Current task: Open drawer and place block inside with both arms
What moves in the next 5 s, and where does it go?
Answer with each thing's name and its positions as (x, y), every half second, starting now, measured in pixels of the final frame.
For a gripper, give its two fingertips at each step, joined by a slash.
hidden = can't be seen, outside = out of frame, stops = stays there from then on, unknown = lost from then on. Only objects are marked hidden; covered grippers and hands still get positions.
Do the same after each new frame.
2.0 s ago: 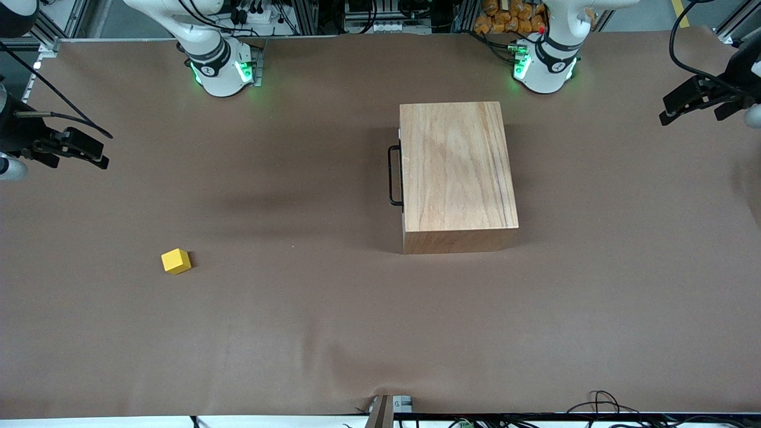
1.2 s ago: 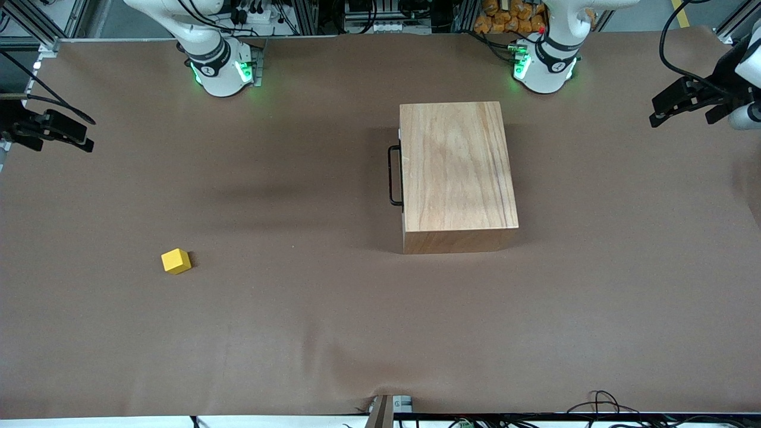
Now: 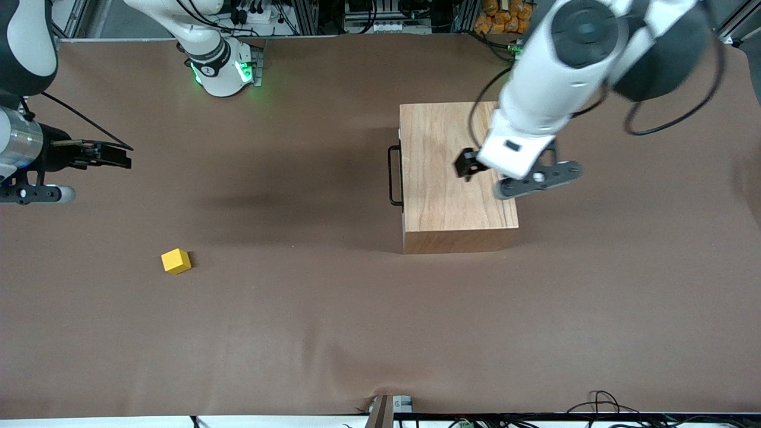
yellow block: (176, 260) (176, 260) (176, 260) (176, 260) (176, 260) (175, 261) (174, 262) (164, 260) (132, 242) (138, 221) (153, 203)
wooden drawer with black handle: (449, 176) (449, 176) (449, 176) (449, 176) (449, 176) (447, 176) (440, 176) (429, 176) (407, 177) (393, 176) (382, 176)
robot's left gripper: (466, 176)/(510, 165) (373, 185)/(411, 171) (346, 183)/(380, 170) (349, 186)/(381, 174) (359, 182)/(391, 174) (363, 183)/(394, 177) (359, 185)/(390, 180) (338, 182)/(369, 179) (316, 185)/(349, 183) (297, 183)/(330, 182) (285, 178)/(319, 177)
robot's right gripper: (88, 165)/(128, 164) (84, 184)/(123, 186) (114, 219)/(145, 220) (151, 248)/(179, 240) (156, 263)/(185, 250) (153, 267)/(183, 254) (161, 264)/(180, 255) (158, 263)/(176, 255) (109, 237)/(130, 228) (107, 210)/(127, 201) (149, 195)/(171, 189)

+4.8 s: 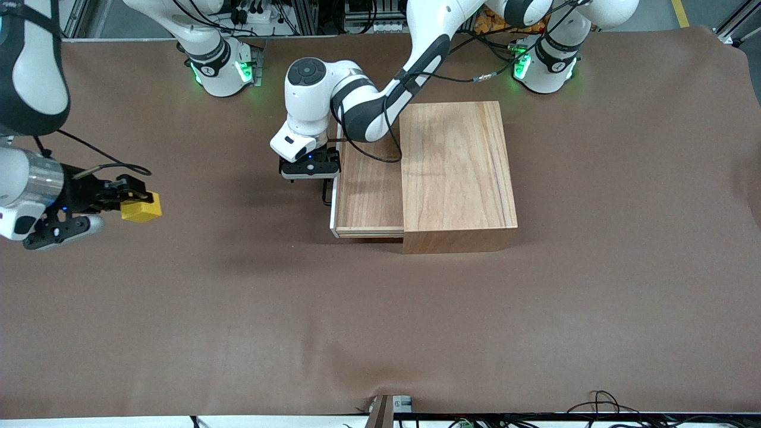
yellow block: (141, 208) (170, 195) (200, 182) (270, 168) (331, 157) (366, 156) (375, 162) stops
robot's left gripper: (292, 179)/(325, 178) (276, 176)/(310, 175) (290, 173)/(329, 168) (425, 186)/(469, 171) (597, 205)/(645, 188) (672, 176)/(718, 164) (647, 135)/(695, 126) (627, 131)/(680, 127) (654, 130)/(708, 125) stops
robot's right gripper: (129, 206)/(151, 198) (174, 177)/(197, 172) (187, 180)/(209, 175) (245, 168)/(268, 165) (327, 151)/(349, 149) (356, 156)/(376, 155) (364, 161)/(383, 161) (356, 157)/(389, 158) (292, 151)/(329, 153) (195, 162)/(234, 162) (85, 144)/(124, 141)

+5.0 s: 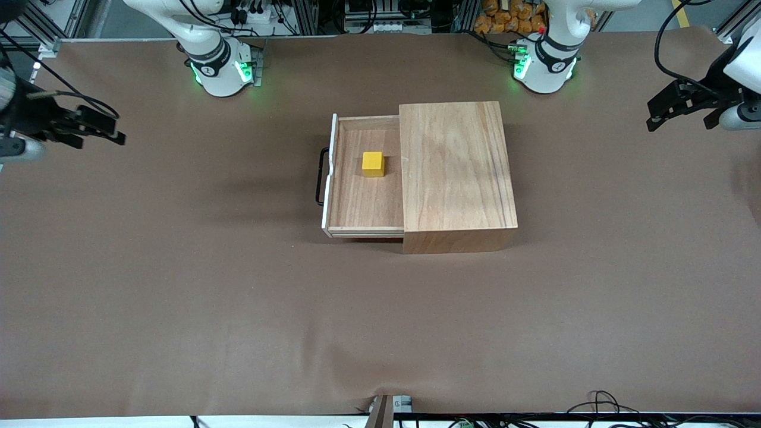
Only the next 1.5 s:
robot's right gripper: (84, 144)/(123, 141) (43, 114)/(89, 110) (52, 120)/(96, 116) (40, 119)/(88, 118)

